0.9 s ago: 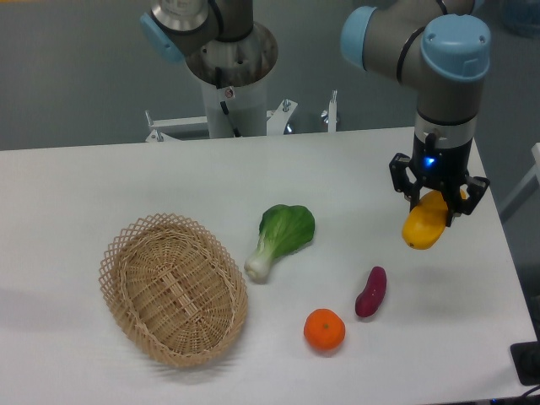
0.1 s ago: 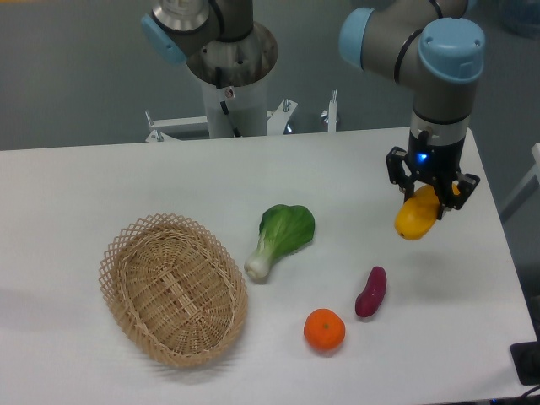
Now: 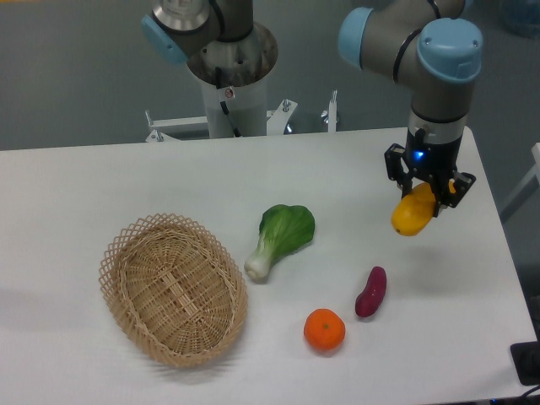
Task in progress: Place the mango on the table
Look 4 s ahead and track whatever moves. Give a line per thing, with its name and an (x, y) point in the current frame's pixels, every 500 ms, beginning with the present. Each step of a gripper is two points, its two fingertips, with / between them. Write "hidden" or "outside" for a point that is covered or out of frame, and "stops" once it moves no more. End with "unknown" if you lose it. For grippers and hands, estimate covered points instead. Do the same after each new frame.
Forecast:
yellow mango: (420, 206) (402, 210) (385, 215) (377, 220) stops
gripper: (434, 211)/(409, 200) (415, 217)/(395, 205) (396, 221)/(379, 206) (383, 225)/(366, 210) (388, 228)/(363, 205) (411, 227)/(376, 201) (466, 220)/(420, 200) (515, 181)/(462, 158) outside/(506, 130)

